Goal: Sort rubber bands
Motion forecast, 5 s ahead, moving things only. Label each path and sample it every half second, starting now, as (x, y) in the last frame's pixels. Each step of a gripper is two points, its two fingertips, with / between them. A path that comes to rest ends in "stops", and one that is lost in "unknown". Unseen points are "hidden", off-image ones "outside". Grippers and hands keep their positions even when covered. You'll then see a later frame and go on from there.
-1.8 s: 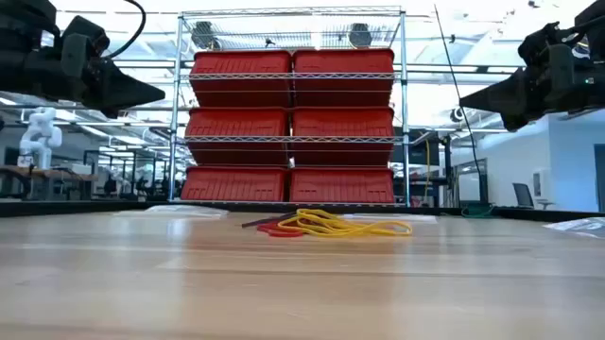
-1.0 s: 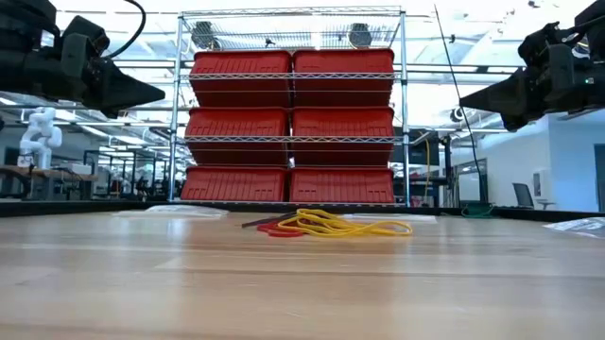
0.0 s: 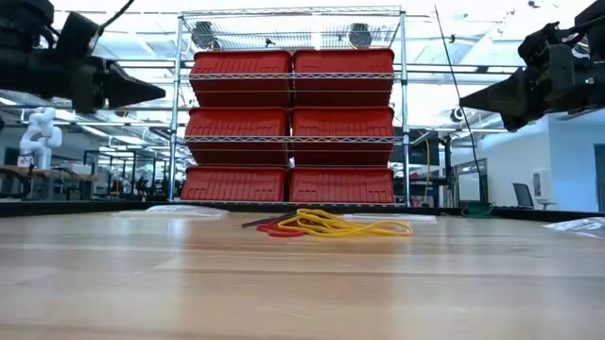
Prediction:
clear plastic zip bag: (172, 212) (172, 212) (172, 212) (172, 212) (172, 212) (172, 212) (181, 212) (236, 196) (301, 156) (335, 157) (349, 157)
robot's left gripper: (168, 98)/(168, 98) (165, 57)/(165, 57) (170, 95)/(169, 95) (171, 164)/(171, 164) (167, 191)/(166, 197) (166, 213)/(165, 222) (186, 213)/(185, 214) (227, 188)/(227, 188) (283, 123)/(283, 123) (322, 135)/(322, 135) (334, 117)/(334, 117)
robot's right gripper: (459, 103)/(459, 103) (459, 103)/(459, 103) (459, 103)/(459, 103) (459, 103)/(459, 103) (459, 103)/(459, 103) (459, 103)/(459, 103) (459, 103)/(459, 103) (458, 84)/(458, 84) (455, 80)/(455, 80) (415, 82)/(415, 93) (361, 91)/(361, 97)

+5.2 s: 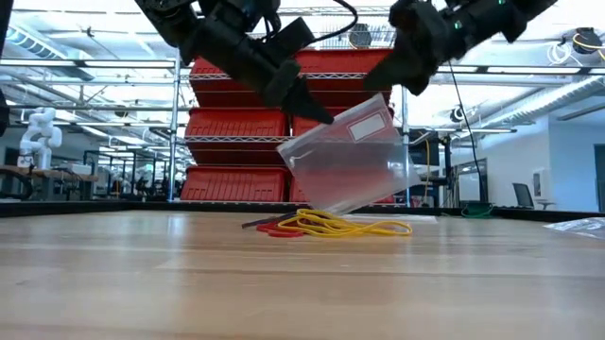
clear plastic zip bag: (349, 157) (348, 158) (342, 153) (340, 131) (340, 102) (338, 88) (335, 82) (331, 76) (318, 103) (306, 126) (297, 134)
robot's left gripper: (331, 121)/(331, 121) (330, 121)/(330, 121) (330, 121)/(330, 121) (309, 54)/(311, 54) (280, 39)/(279, 34) (283, 46)/(284, 41) (284, 38)/(284, 34) (285, 36)/(285, 35) (281, 64)/(281, 64) (278, 77)/(278, 77) (277, 80)/(277, 80)
robot's right gripper: (361, 82)/(362, 88) (356, 103)/(356, 111) (352, 124)/(352, 124) (356, 95)/(356, 95) (363, 61)/(363, 61) (359, 43)/(359, 43) (357, 36)/(357, 36) (359, 43)/(359, 43) (346, 26)/(347, 34) (293, 57)/(298, 62) (275, 67)/(280, 72)

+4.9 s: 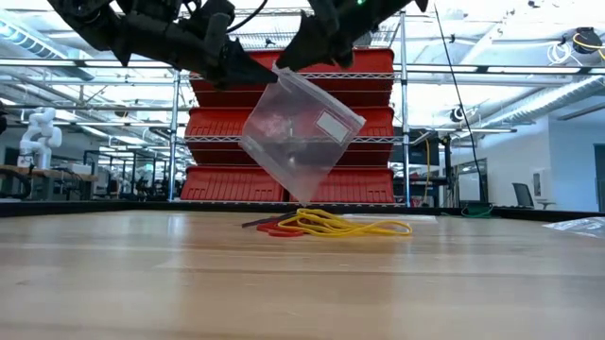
clear plastic zip bag: (302, 133) (281, 137) (275, 140) (284, 144) (287, 144) (281, 144) stops
robot's right gripper: (277, 64)/(283, 69) (281, 74)/(281, 74) (286, 81)/(286, 81) (286, 82)/(286, 82) (284, 80)/(284, 80) (282, 79)/(282, 79) (287, 67)/(289, 70) (334, 102)/(336, 106) (306, 76)/(306, 81) (297, 60)/(299, 69) (296, 55)/(297, 65)

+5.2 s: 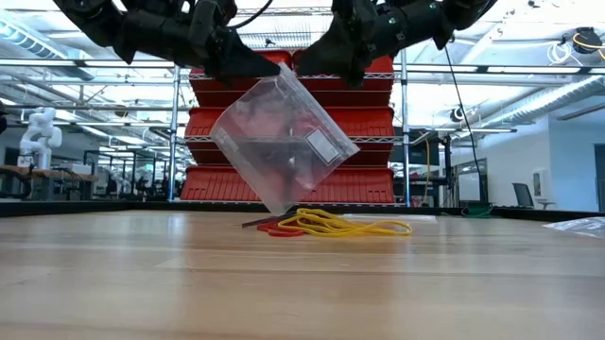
clear plastic zip bag: (283, 140) (284, 140) (275, 139) (282, 140) (290, 145) (298, 151) (299, 150) (296, 145) (283, 126) stops
robot's left gripper: (279, 72)/(279, 72) (280, 69)/(280, 69) (279, 70)/(279, 70) (280, 71)/(280, 71) (277, 54)/(277, 54) (289, 94)/(291, 84) (301, 91)/(301, 87) (299, 79)/(299, 78) (287, 58)/(287, 58) stops
robot's right gripper: (295, 60)/(297, 70) (288, 68)/(290, 77) (282, 77)/(283, 79) (290, 90)/(290, 91) (309, 118)/(309, 118) (302, 101)/(303, 101) (304, 97)/(304, 98) (308, 100)/(308, 101) (322, 115)/(322, 115) (337, 129)/(337, 129) (346, 134)/(345, 135)

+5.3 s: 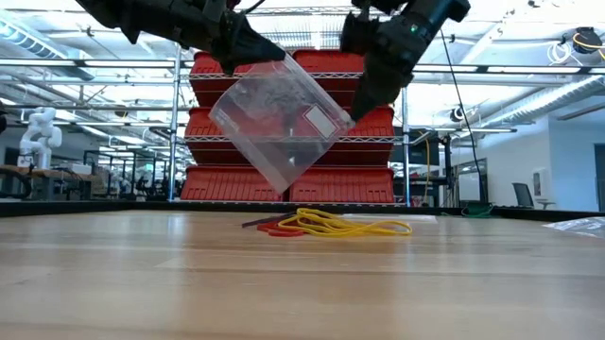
clear plastic zip bag: (282, 121) (285, 131) (290, 139) (301, 145) (300, 145) (305, 141) (295, 132) (291, 127) (293, 127) stops
robot's left gripper: (284, 58)/(284, 58) (282, 64)/(282, 64) (302, 83)/(302, 83) (306, 83)/(306, 83) (306, 82)/(306, 82) (307, 79)/(307, 79) (309, 73)/(309, 73) (309, 73)/(309, 73) (312, 58)/(312, 58) (307, 75)/(307, 75) (325, 68)/(325, 68)
robot's right gripper: (352, 117)/(350, 121) (400, 100)/(397, 102) (367, 84)/(367, 84) (336, 100)/(336, 100) (323, 111)/(323, 111) (311, 100)/(311, 100) (310, 107)/(310, 107) (295, 111)/(295, 111) (287, 111)/(287, 111) (287, 93)/(289, 104) (298, 98)/(298, 99)

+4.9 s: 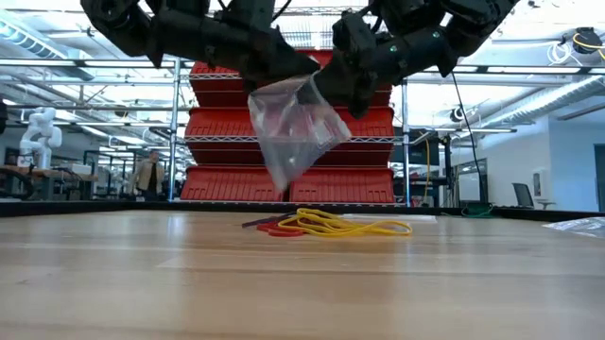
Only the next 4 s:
clear plastic zip bag: (297, 127) (301, 127) (303, 120) (307, 118) (302, 114) (308, 116) (318, 126) (303, 137) (290, 132)
robot's left gripper: (320, 69)/(320, 69) (326, 65)/(326, 65) (327, 63)/(327, 63) (330, 55)/(330, 55) (328, 55)/(328, 55) (328, 63)/(328, 63) (318, 60)/(318, 60) (309, 83)/(309, 83) (293, 70)/(293, 70)
robot's right gripper: (296, 94)/(297, 98) (309, 109)/(309, 109) (335, 100)/(335, 101) (319, 85)/(319, 85) (305, 91)/(305, 91) (307, 98)/(312, 110) (331, 66)/(333, 80) (357, 61)/(355, 74) (409, 123)/(391, 137)

